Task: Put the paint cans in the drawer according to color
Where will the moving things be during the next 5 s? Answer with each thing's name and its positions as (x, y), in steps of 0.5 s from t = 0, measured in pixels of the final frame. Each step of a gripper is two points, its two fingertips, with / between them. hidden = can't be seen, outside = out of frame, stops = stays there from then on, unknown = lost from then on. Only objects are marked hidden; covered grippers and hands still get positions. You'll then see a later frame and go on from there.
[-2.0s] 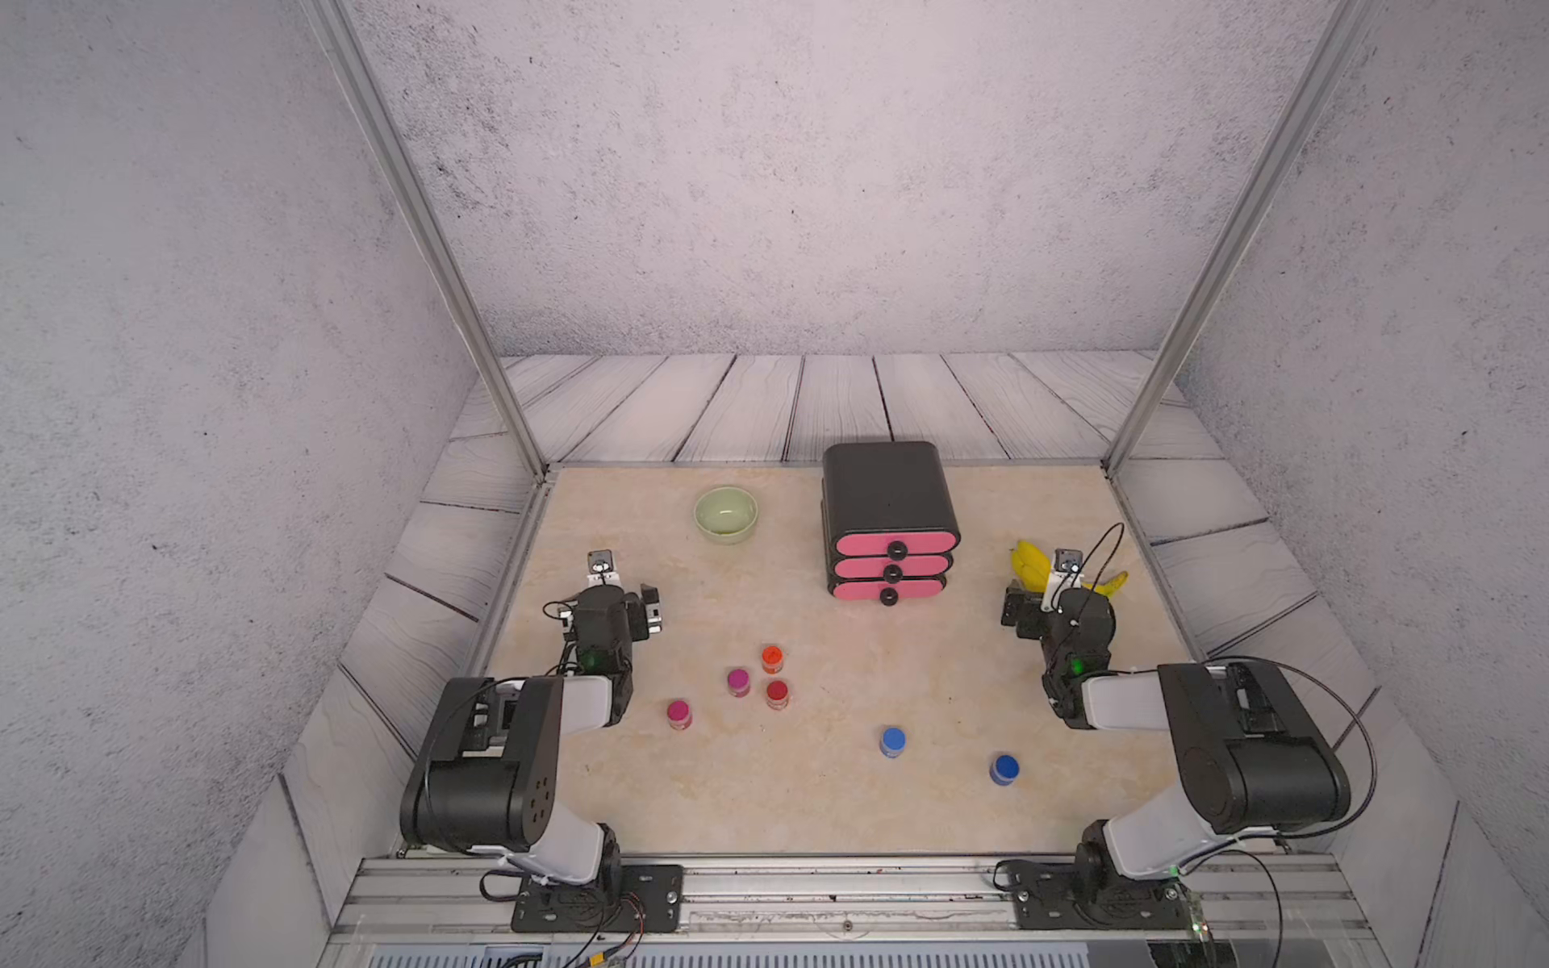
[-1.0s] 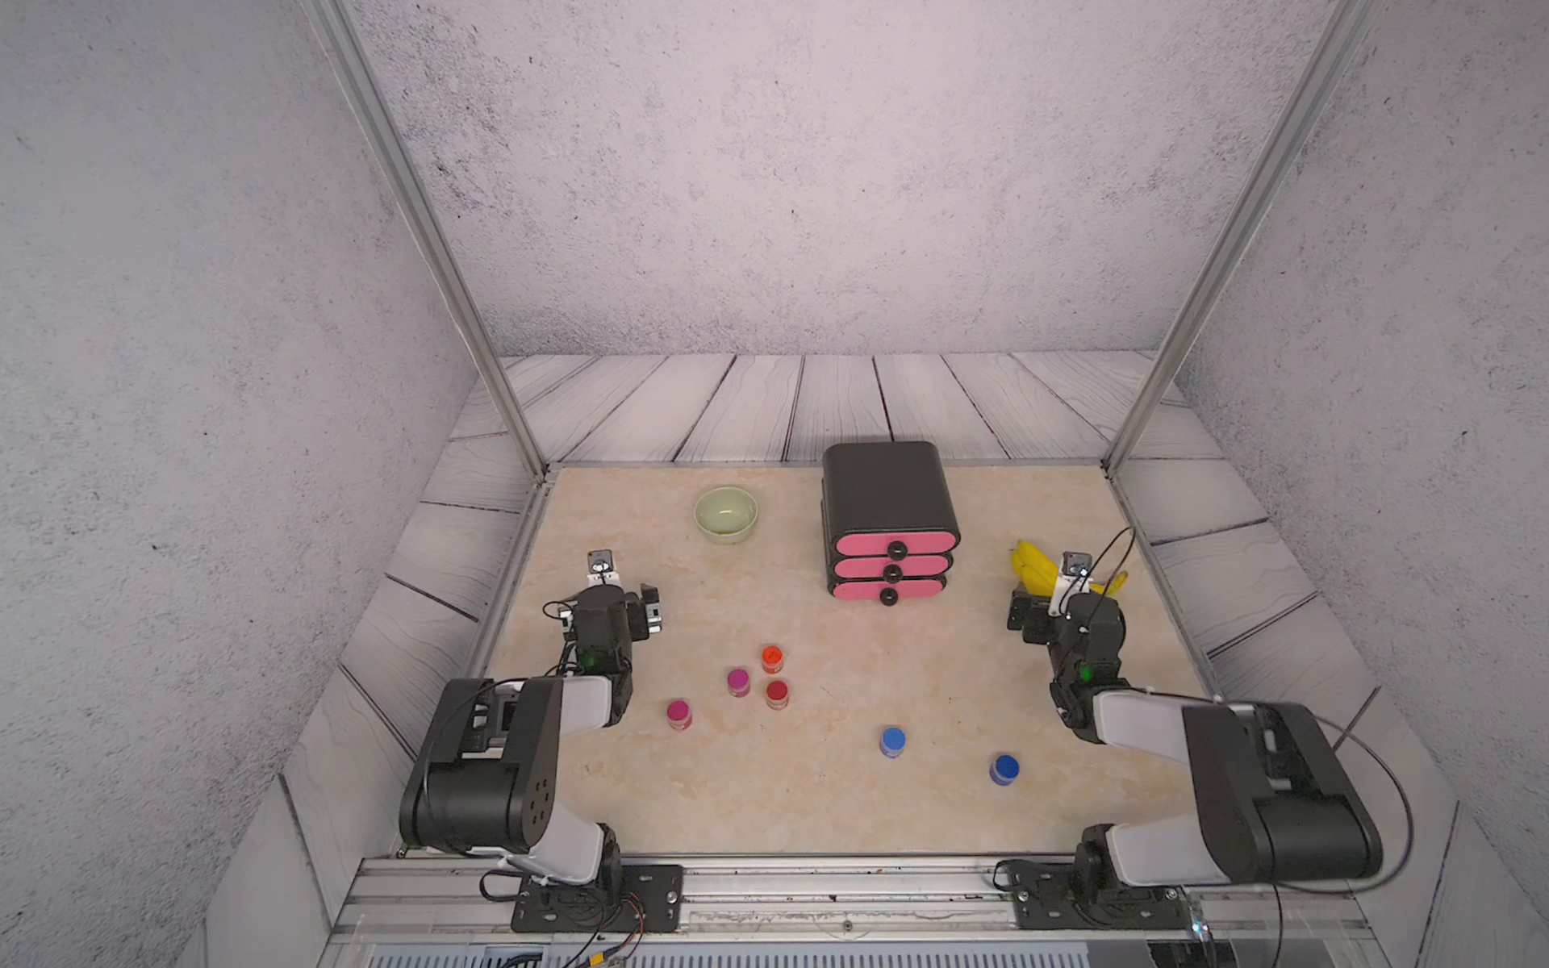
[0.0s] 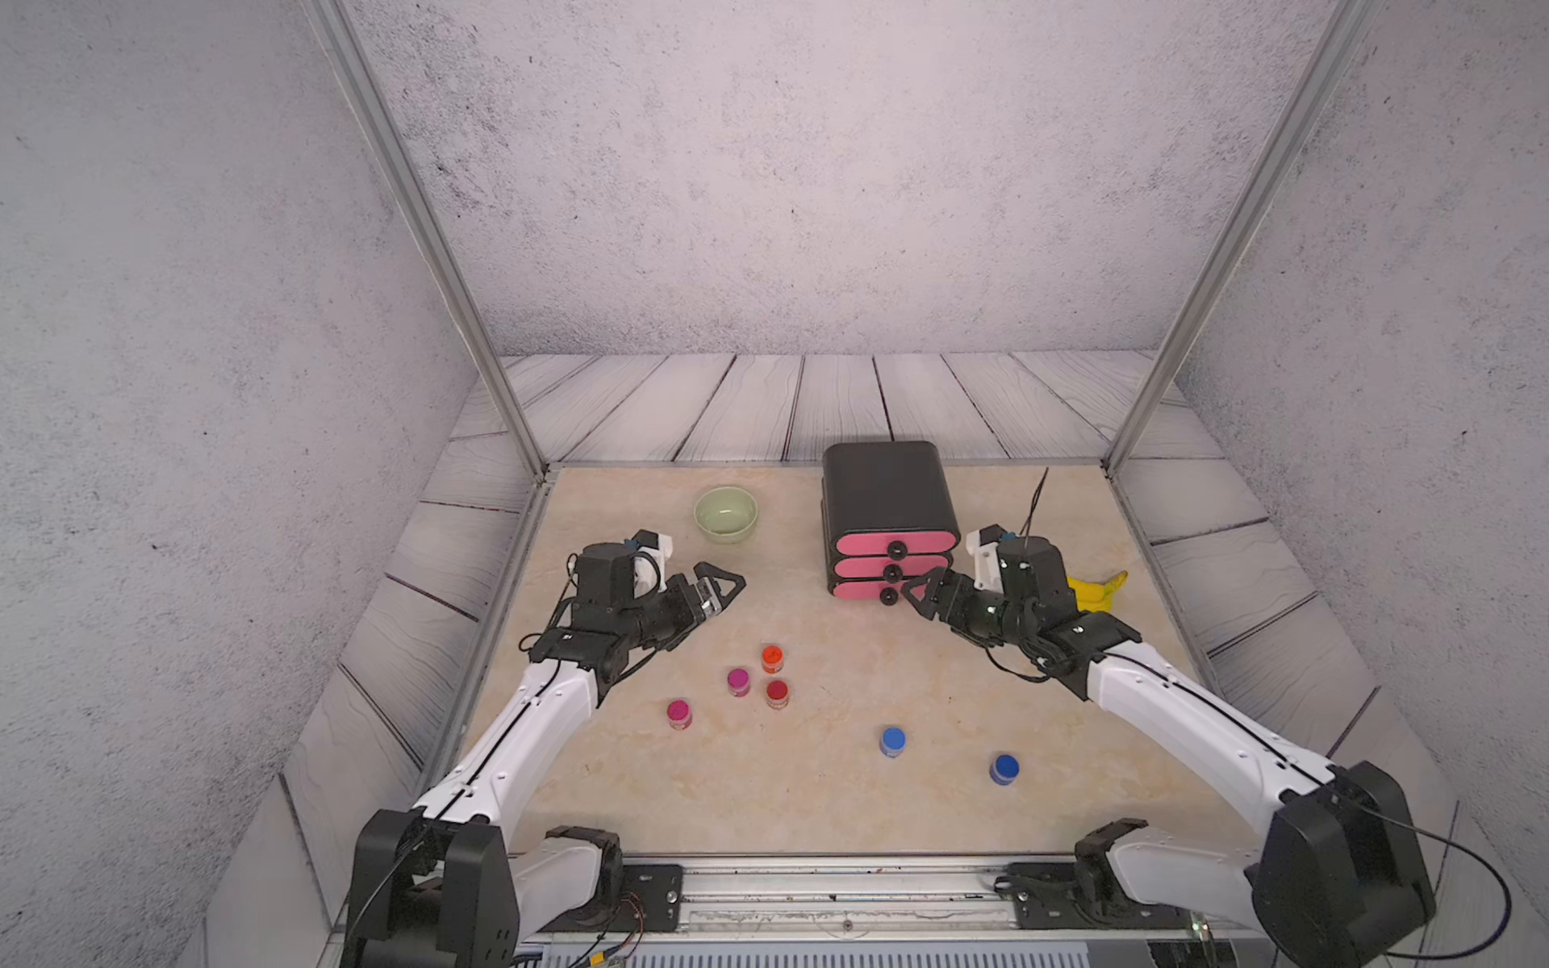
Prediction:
pink drawer with black knob: (893, 520) (893, 520) (893, 520) (897, 537) (902, 563) stops
robot's left gripper: (709, 610)/(744, 581) (710, 621)/(746, 591) (709, 620)/(746, 591) (714, 619)/(749, 589) (724, 621)/(758, 592) (736, 646)/(774, 627) (801, 710)/(841, 722) (845, 721)/(885, 753) (878, 729)/(912, 766) (891, 737)/(907, 756) (883, 602)/(905, 617)
robot's right gripper: (905, 587)/(941, 608) (884, 550)/(911, 567) (884, 546)/(901, 556) (889, 560)/(904, 568) (905, 604)/(922, 613) (919, 616)/(953, 625) (947, 665)/(979, 676) (992, 668)/(1029, 690) (1006, 669)/(1045, 691) (1012, 669)/(1052, 690) (1030, 647)/(1074, 666)

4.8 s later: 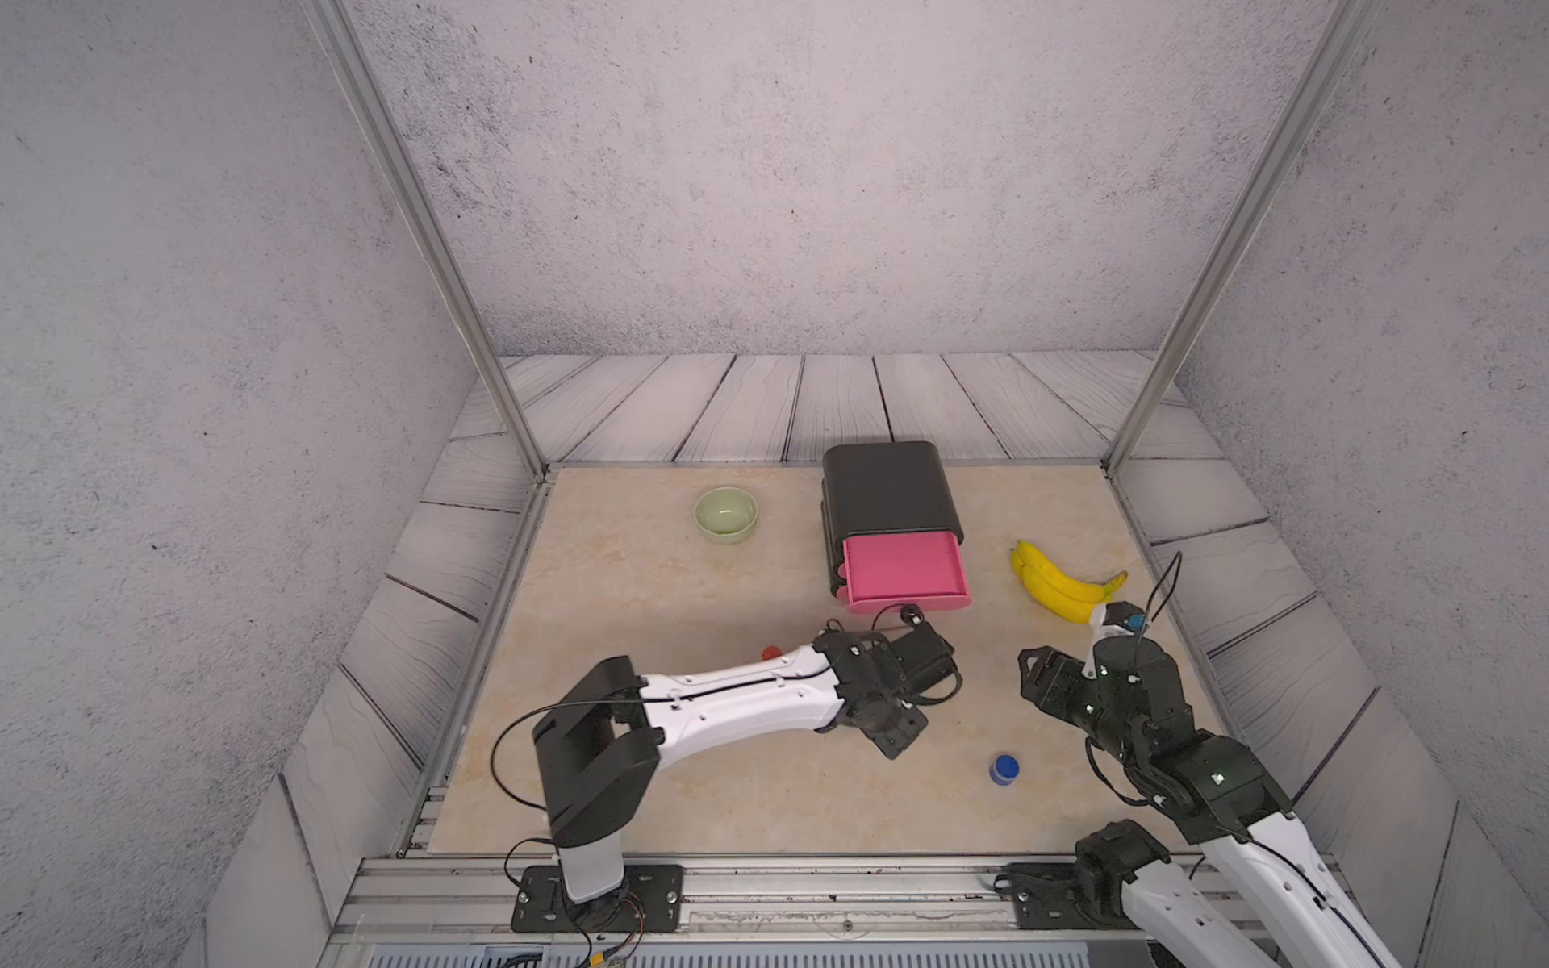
dark blue paint can: (1004, 770) (1004, 770) (1004, 770) (1004, 770) (1004, 770) (1003, 770) (1000, 770) (990, 770) (980, 769) hidden (891, 564)
robot's left gripper: (885, 712)/(903, 731) (900, 527)/(923, 537) (917, 547)/(943, 558) (909, 528)/(947, 543) (717, 632)/(783, 645) (711, 650)/(776, 654) (713, 649)/(777, 652) (711, 648)/(775, 650) (711, 646)/(775, 649) (701, 632)/(767, 635) (697, 635)/(764, 638)
robot's right gripper: (1022, 654)/(1065, 673) (1030, 649)/(1074, 666) (1030, 655)/(1077, 669) (1014, 666)/(1060, 677) (1003, 751)/(1052, 772) (979, 744)/(1026, 763) (981, 760)/(1018, 770) (972, 762)/(1004, 767) (965, 768)/(991, 771) (949, 646)/(973, 649) (883, 562)/(906, 561)

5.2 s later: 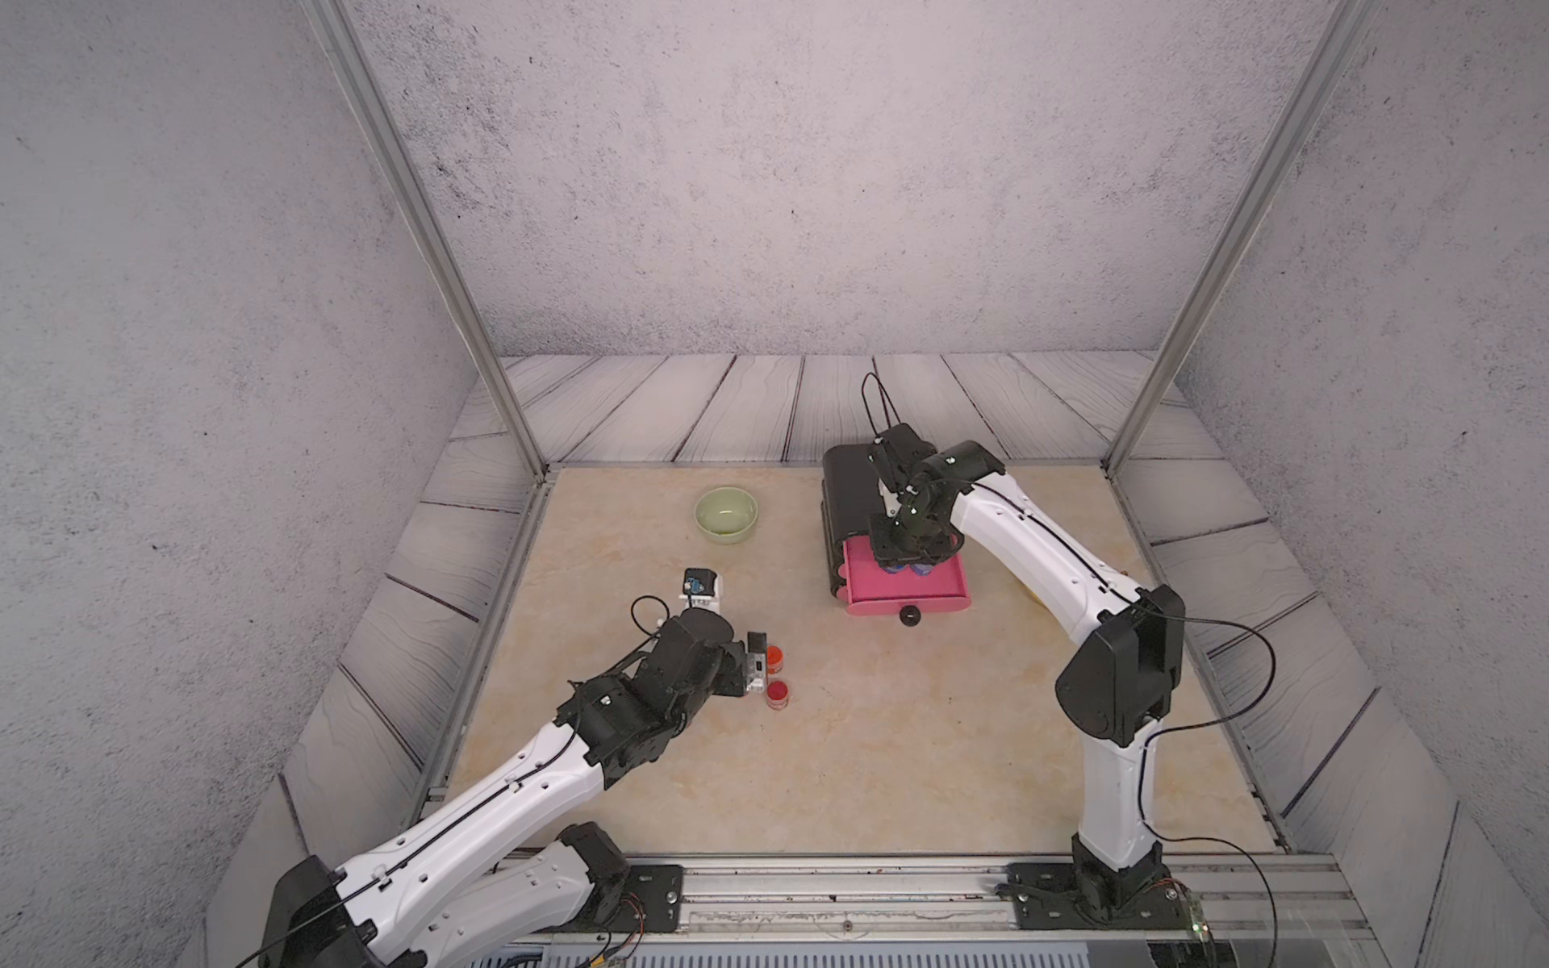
pink drawer with black knob: (905, 571) (905, 571) (905, 571) (905, 571) (905, 571) (903, 569) (897, 544) (893, 520) stops
robot's left gripper: (697, 634)/(764, 638) (703, 623)/(770, 628) (734, 622)/(797, 628) (742, 656)/(802, 655) (718, 651)/(780, 648) (704, 644)/(768, 644) (704, 644)/(769, 646) (703, 640)/(768, 643) stops
robot's right gripper: (880, 559)/(905, 557) (869, 551)/(899, 547) (958, 605)/(986, 605) (954, 682)/(976, 691) (940, 651)/(956, 663) (895, 609)/(908, 619) (895, 575)/(906, 584) (890, 542)/(902, 554) (902, 553)/(919, 566) (912, 602)/(925, 616) (898, 567)/(909, 582)

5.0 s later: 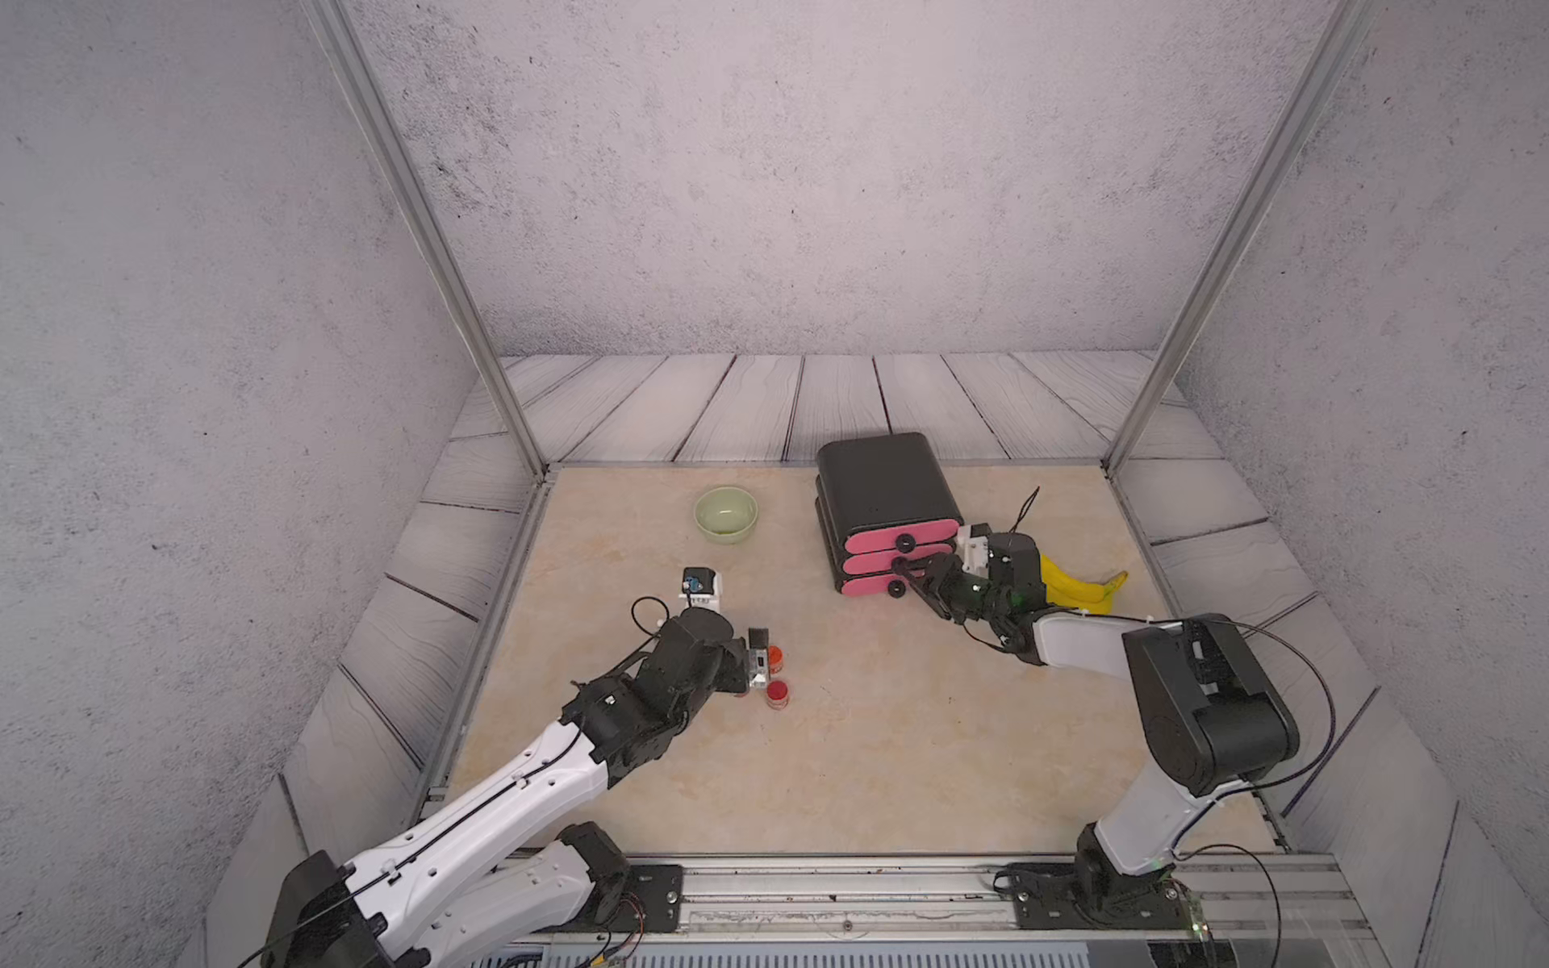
pink drawer with black knob: (891, 537) (888, 532) (888, 532) (893, 542) (893, 542) (893, 542) (893, 542) (893, 542) (900, 558) (906, 570) (908, 574)
robot's right gripper: (898, 567)/(909, 582) (898, 555)/(905, 571) (902, 555)/(907, 567) (922, 607)/(926, 616) (921, 579)/(932, 602) (911, 565)/(919, 588) (906, 564)/(912, 582) (907, 563)/(910, 576) (918, 582)/(921, 595) (923, 593)/(927, 609) (947, 591)/(960, 611)

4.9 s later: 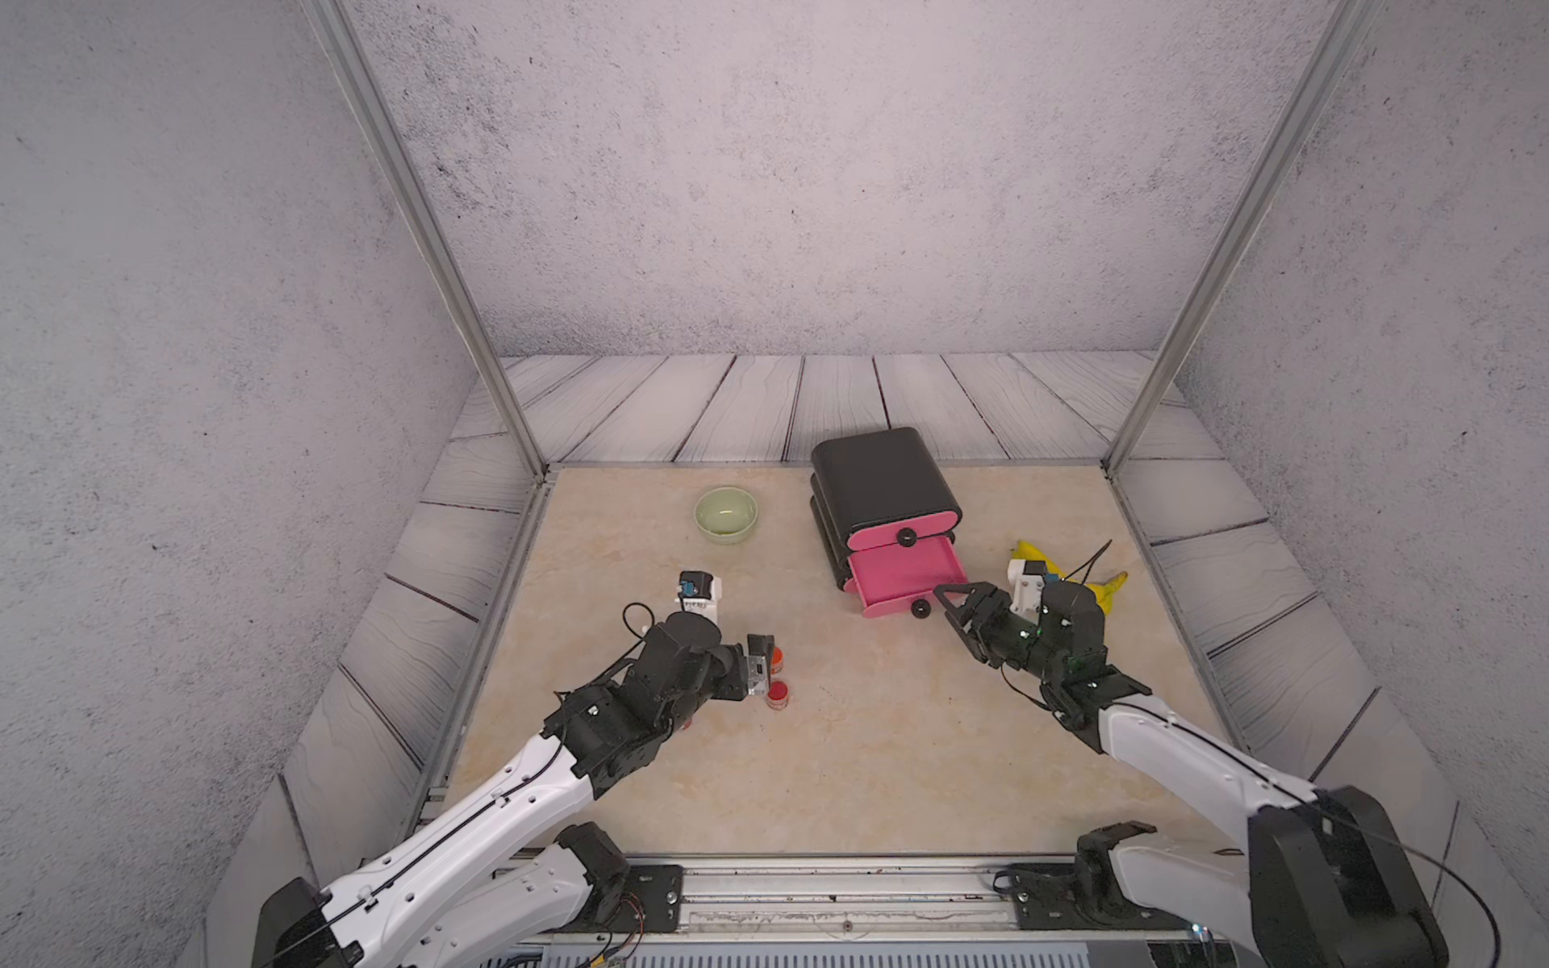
bright red paint can: (772, 658) (772, 658) (772, 658) (772, 658) (772, 658) (772, 658) hidden hidden hidden hidden (883, 571)
robot's left gripper: (708, 638)/(772, 641) (739, 677)/(782, 673) (750, 654)/(792, 657) (757, 652)/(791, 655) (763, 658)/(790, 660) (764, 662)/(787, 664) (804, 611)/(825, 611) (877, 549)/(899, 553) (873, 551)/(902, 558) (864, 538)/(898, 547) (685, 643)/(751, 652)
robot's right gripper: (936, 589)/(947, 612) (963, 630)/(980, 643) (948, 648)/(970, 662) (945, 650)/(968, 662) (946, 648)/(969, 659) (948, 647)/(972, 658) (979, 649)/(1007, 661) (1007, 646)/(1037, 659) (1008, 647)/(1039, 660) (1000, 641)/(1029, 652) (873, 674)/(898, 668)

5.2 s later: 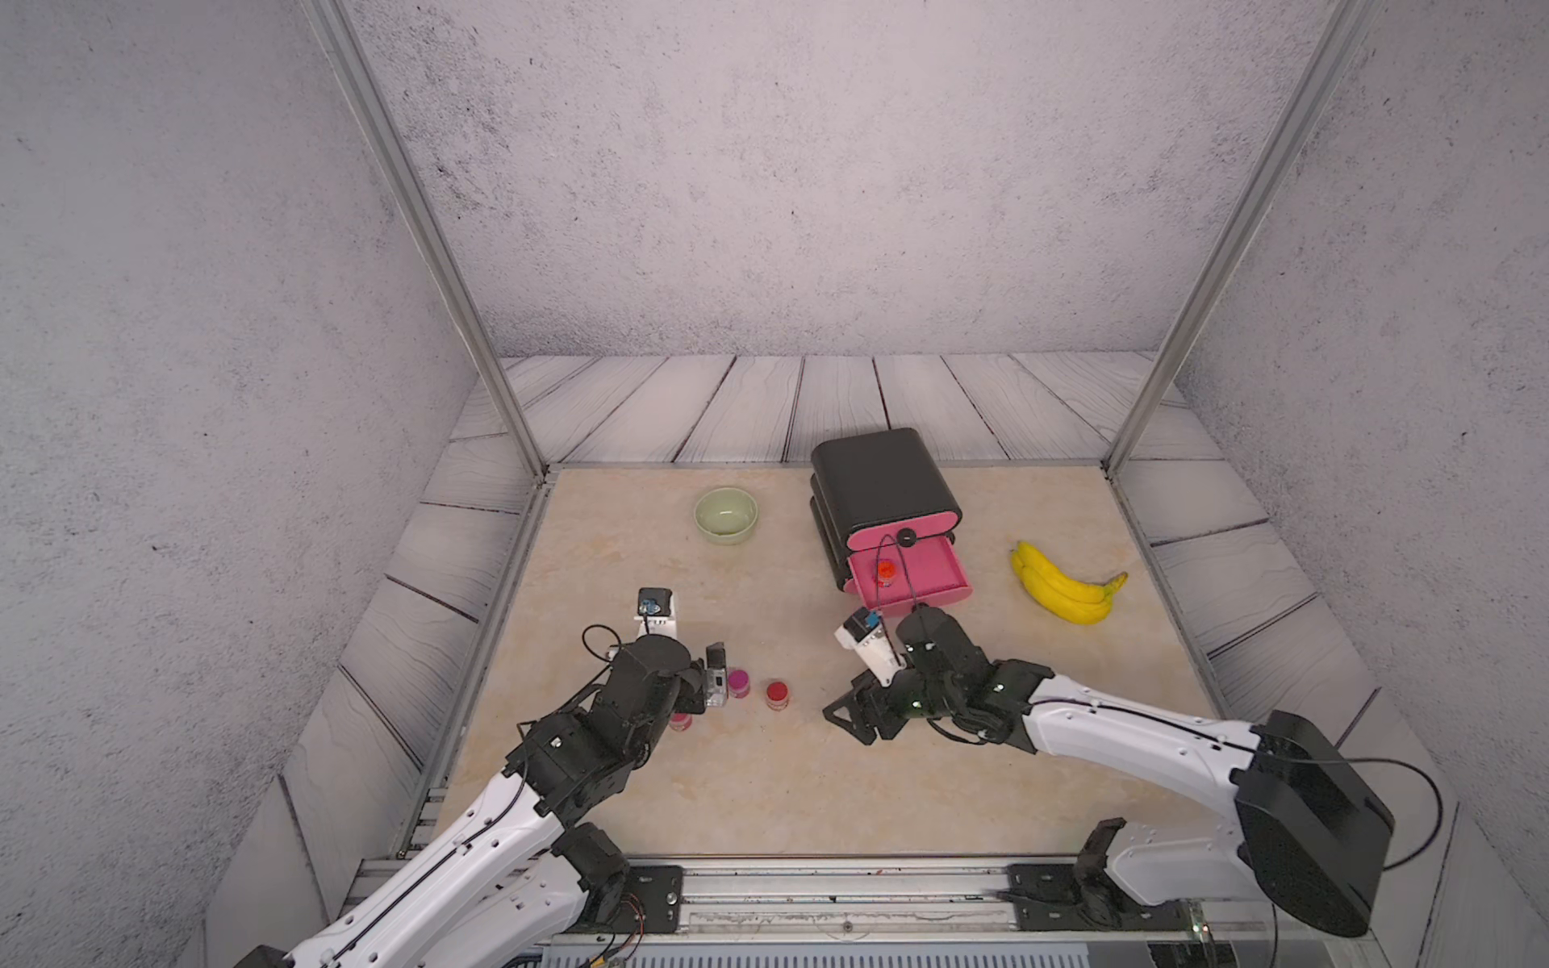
dark red paint can: (777, 695) (777, 695) (777, 695) (787, 688) (837, 656) (938, 576) (935, 561) stops
robot's left gripper: (652, 645)/(721, 646) (595, 638)/(671, 629) (587, 639)/(664, 631) (588, 639)/(664, 630) (601, 636)/(676, 630) (653, 631)/(723, 631) (660, 633)/(729, 635) (696, 622)/(761, 627) (730, 631)/(791, 633) (720, 633)/(782, 635) (716, 633)/(779, 635)
robot's right gripper: (825, 713)/(853, 685) (780, 712)/(803, 671) (767, 710)/(785, 676) (766, 705)/(776, 686) (830, 663)/(846, 646) (945, 568)/(966, 565) (916, 549)/(950, 547) (961, 574)/(1001, 581) (924, 624)/(948, 639) (912, 617)/(928, 627) (907, 596)/(919, 603)

